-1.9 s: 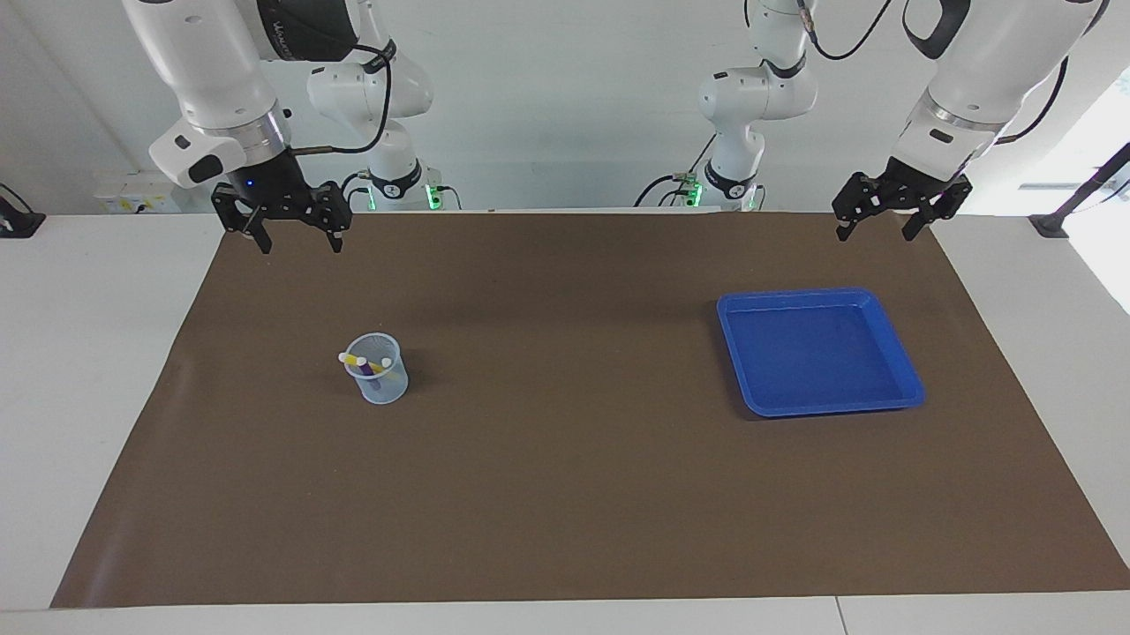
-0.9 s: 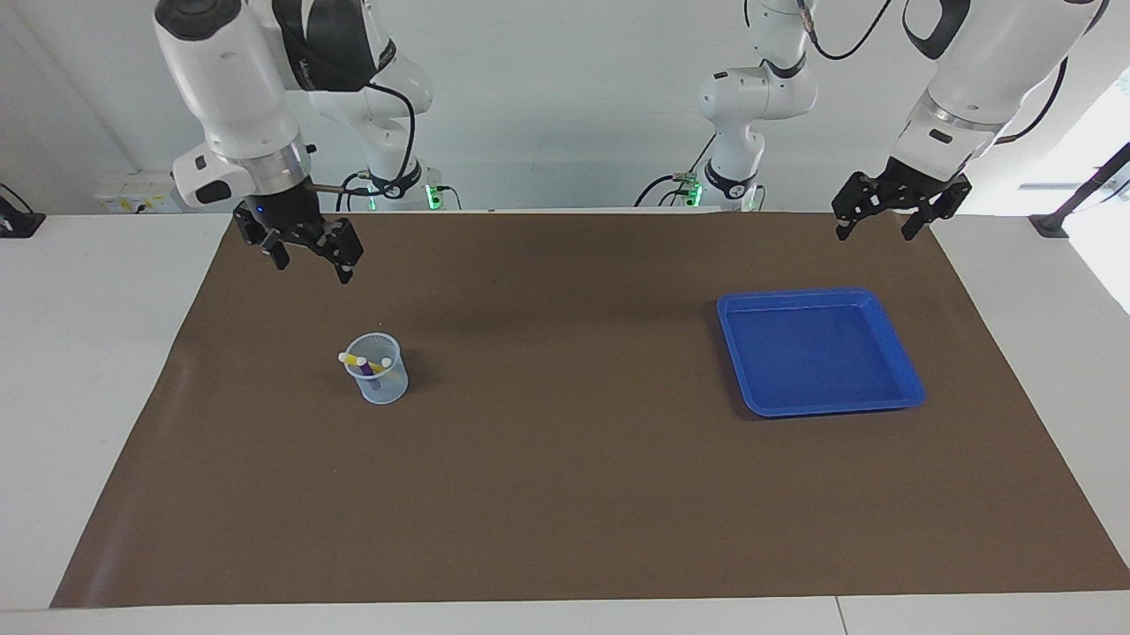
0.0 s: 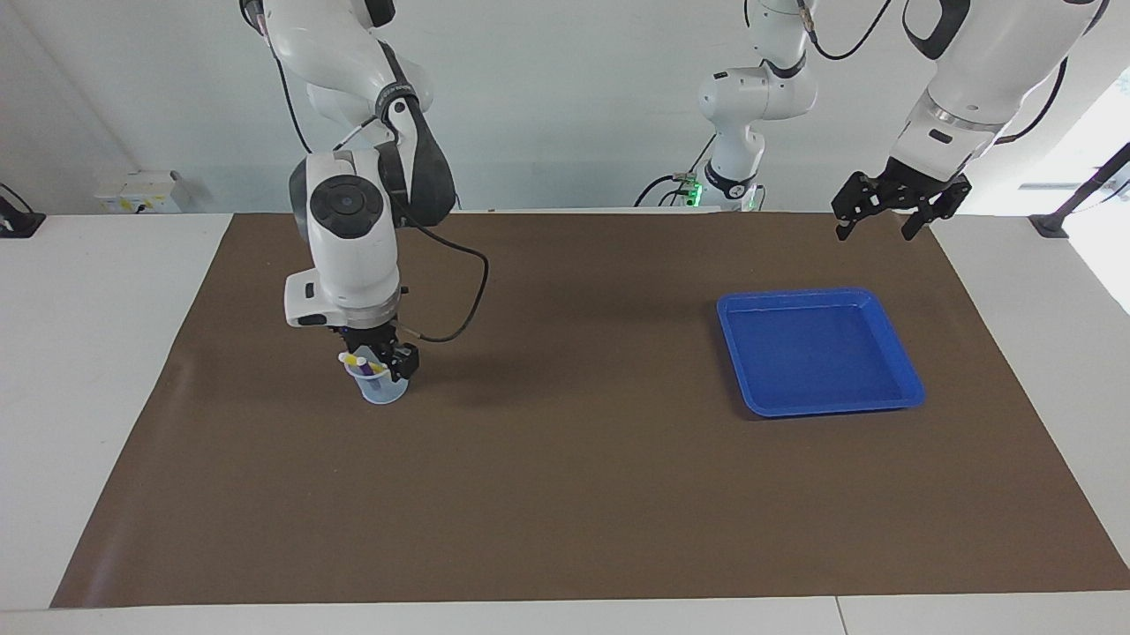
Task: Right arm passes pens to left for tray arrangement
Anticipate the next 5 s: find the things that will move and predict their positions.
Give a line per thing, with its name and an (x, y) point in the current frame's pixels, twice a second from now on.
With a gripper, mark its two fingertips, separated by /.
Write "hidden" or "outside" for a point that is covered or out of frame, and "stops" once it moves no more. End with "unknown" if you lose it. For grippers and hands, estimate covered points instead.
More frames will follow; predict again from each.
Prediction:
green pen: (381, 379) (381, 379) (381, 379) (381, 379) (382, 378) (383, 374) (403, 315) (483, 284) (545, 269) (595, 255) (645, 240)
robot's left gripper: (844, 235)/(905, 233) (843, 234)/(904, 233) (837, 235)/(897, 234) (781, 245)/(836, 247) (712, 277)/(757, 271) (710, 280)/(754, 272) (710, 280)/(753, 272) (702, 278)/(739, 267) (703, 264)/(706, 232) (696, 258)/(673, 217) (681, 273)/(654, 234)
robot's right gripper: (373, 350)/(406, 377) (377, 350)/(400, 374) (379, 350)/(400, 373) (377, 351)/(397, 373) (381, 359)/(387, 366) (375, 349)/(381, 357) (376, 286)/(382, 294) (455, 263)/(460, 270) (560, 244)/(563, 252) (611, 226)/(613, 234) (620, 220)/(622, 228)

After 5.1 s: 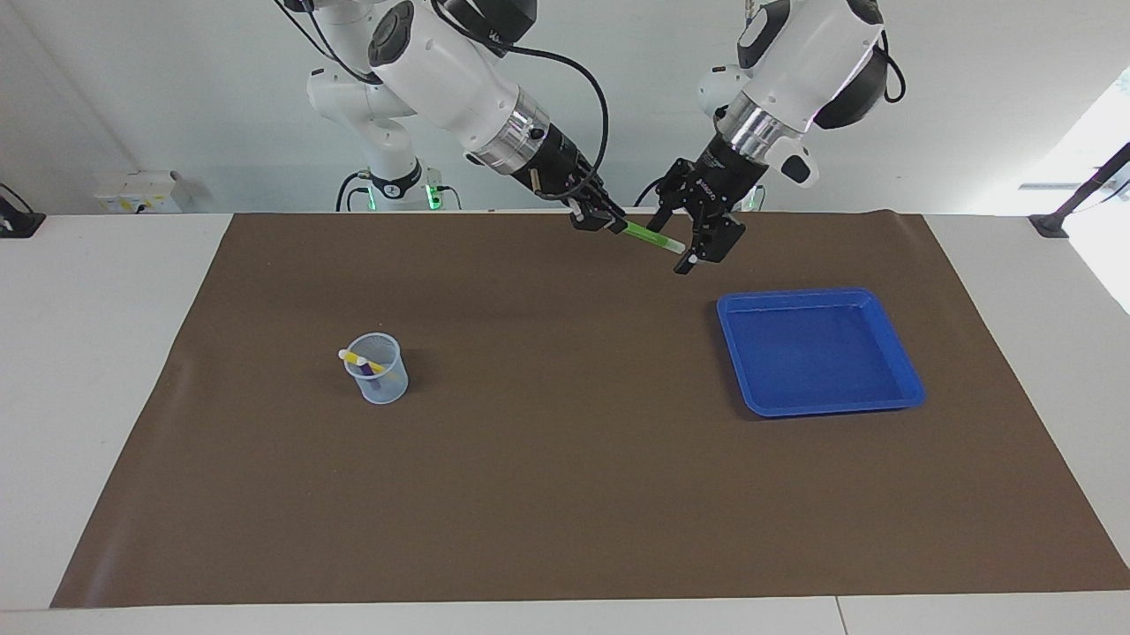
green pen: (653, 238) (653, 238) (653, 238) (653, 241) (653, 243) (658, 244) (692, 250) (743, 266) (777, 315) (786, 356) (782, 355)
robot's left gripper: (675, 273)/(649, 235) (664, 270)/(645, 240) (662, 264)/(646, 238) (651, 254)/(646, 245) (651, 253)/(646, 245) (660, 256)/(655, 248) (702, 265)/(701, 259) (753, 279)/(758, 276) (794, 335)/(803, 334) (780, 364)/(789, 363) (776, 361)/(785, 360)
robot's right gripper: (620, 220)/(622, 228) (620, 219)/(622, 227) (620, 220)/(622, 228) (621, 223)/(623, 231) (620, 222)/(623, 232) (575, 215)/(587, 256) (460, 257)/(493, 289) (351, 309)/(402, 325) (338, 351)/(386, 354) (328, 365)/(369, 366) (342, 370)/(368, 370)

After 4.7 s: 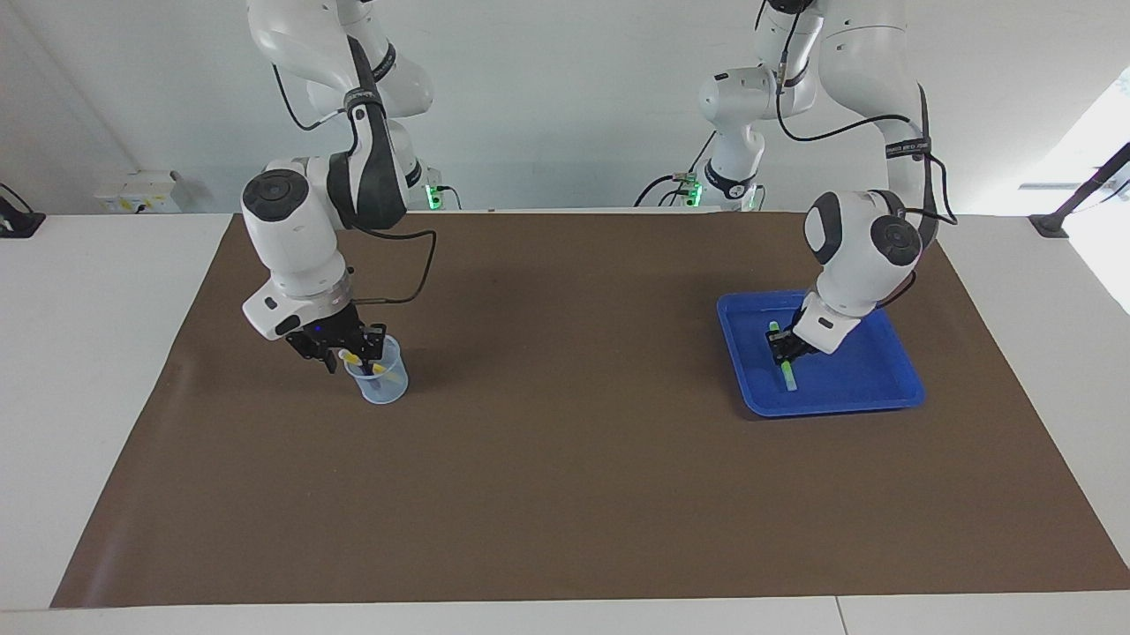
purple pen: (373, 377) (373, 379) (371, 376) (408, 355) (493, 318) (578, 281) (655, 248) (692, 231) stops
robot's left gripper: (780, 364)/(788, 363) (775, 360)/(784, 358) (764, 359)/(798, 354) (762, 359)/(804, 352) (775, 344)/(819, 337) (769, 323)/(801, 301) (754, 293)/(752, 253) (735, 271)/(717, 225) (698, 262)/(683, 218) (696, 258)/(683, 219) (701, 251)/(688, 215)
robot's right gripper: (334, 369)/(368, 370) (354, 371)/(370, 371) (359, 370)/(368, 370) (351, 316)/(361, 316) (451, 287)/(459, 288) (569, 257)/(575, 260) (644, 226)/(648, 231) (660, 217)/(664, 222) stops

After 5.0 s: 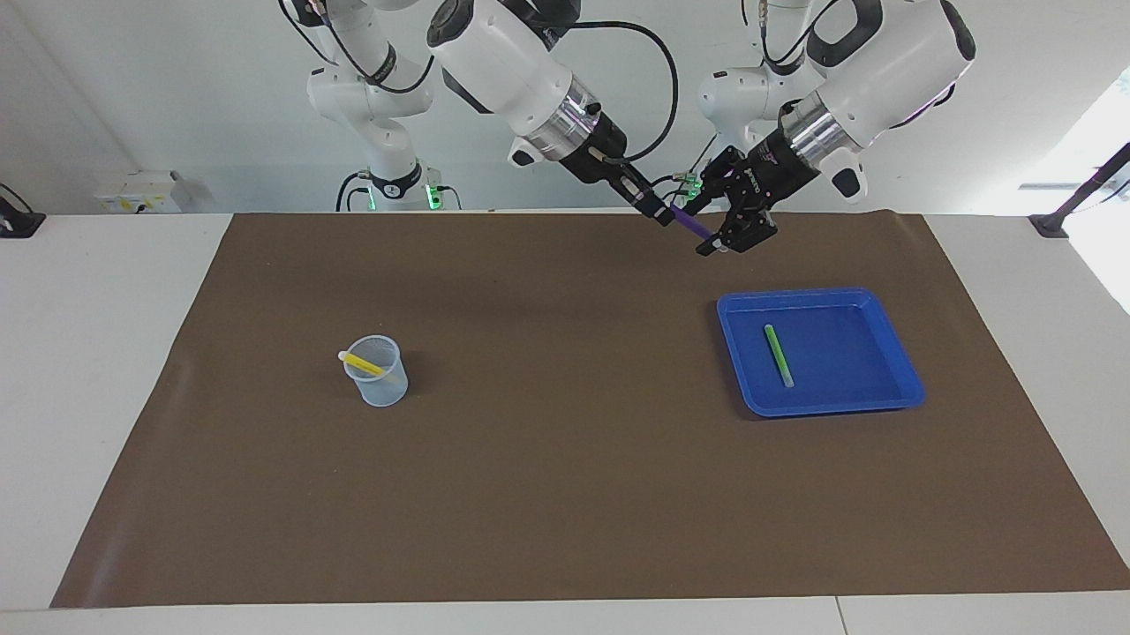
purple pen: (696, 228) (699, 226) (699, 226) (701, 225) (732, 240) (777, 255) (814, 307) (829, 336) (822, 345) stops
robot's left gripper: (701, 251)/(688, 215) (691, 236)/(688, 227) (692, 235)/(689, 226) (696, 237)/(693, 228) (729, 249)/(727, 241) (779, 263)/(782, 259) (819, 307)/(826, 305) (821, 344)/(829, 343) (815, 348)/(823, 347) (806, 349)/(833, 345) (802, 349)/(843, 342)
robot's right gripper: (664, 215)/(669, 220) (664, 216)/(669, 221) (664, 215)/(670, 221) (624, 222)/(648, 250) (516, 265)/(537, 299) (407, 296)/(416, 334) (351, 316)/(380, 340) (310, 334)/(354, 339) (318, 345)/(362, 338) (324, 361)/(363, 354) (335, 361)/(366, 354)

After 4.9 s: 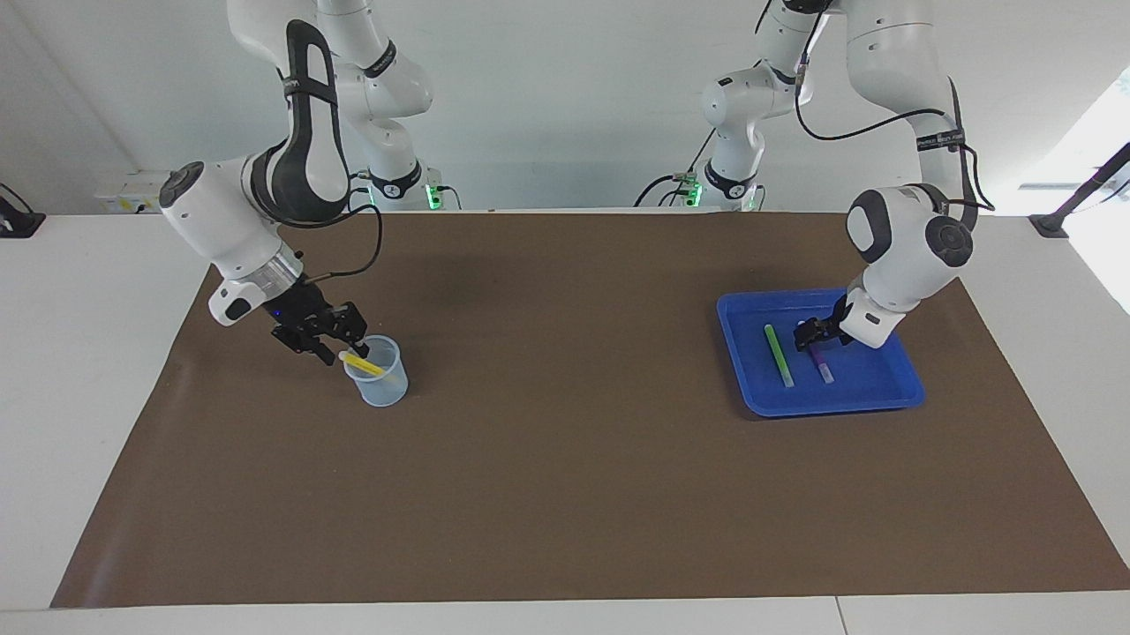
yellow pen: (367, 367) (367, 367) (372, 367) (378, 369) (383, 363) (396, 319) (471, 280) (581, 249) (651, 231) (687, 222) (687, 222)
robot's left gripper: (802, 349)/(843, 342) (806, 346)/(848, 339) (816, 323)/(860, 316) (790, 292)/(826, 278) (779, 270)/(808, 254) (777, 270)/(806, 254) (778, 270)/(805, 253) (771, 271)/(788, 245) (747, 261)/(739, 220) (701, 251)/(679, 204) (689, 248)/(667, 202)
robot's right gripper: (333, 362)/(365, 355) (340, 359)/(371, 352) (352, 358)/(365, 355) (361, 360)/(369, 358) (365, 358)/(373, 357) (361, 313)/(369, 311) (445, 264)/(453, 264) (558, 233)/(565, 233) (626, 221)/(633, 223) (653, 209)/(659, 211) (653, 209)/(660, 211)

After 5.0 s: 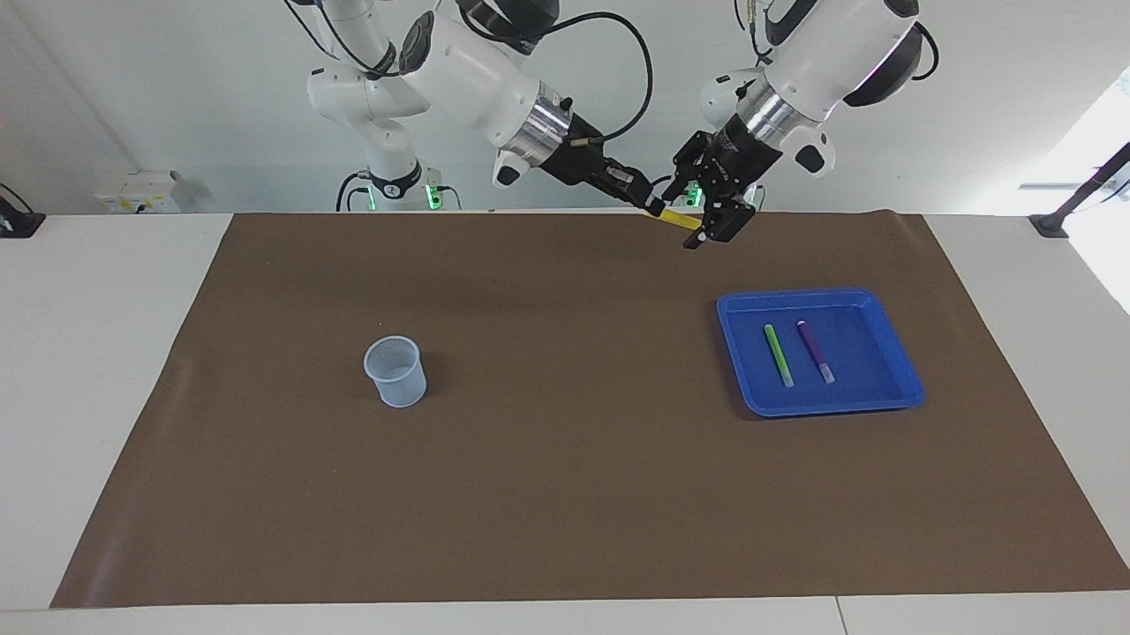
yellow pen: (687, 222) (687, 220) (686, 219) (685, 218) (709, 227) (745, 243) (804, 267) (845, 306) (858, 332) (858, 338) (846, 348)
robot's left gripper: (689, 248)/(667, 203) (681, 242)/(667, 213) (681, 233)/(672, 217) (680, 228)/(675, 219) (681, 228)/(676, 219) (725, 247)/(721, 238) (802, 273)/(803, 267) (845, 308)/(851, 305) (856, 336)/(864, 335) (852, 341)/(860, 340) (848, 342)/(862, 341)
robot's right gripper: (653, 209)/(660, 211) (653, 209)/(660, 211) (654, 209)/(660, 211) (654, 209)/(661, 211) (630, 221)/(653, 227) (508, 265)/(552, 276) (364, 308)/(415, 314) (274, 308)/(333, 314) (238, 264)/(301, 270) (234, 237)/(298, 241) (235, 233)/(299, 237)

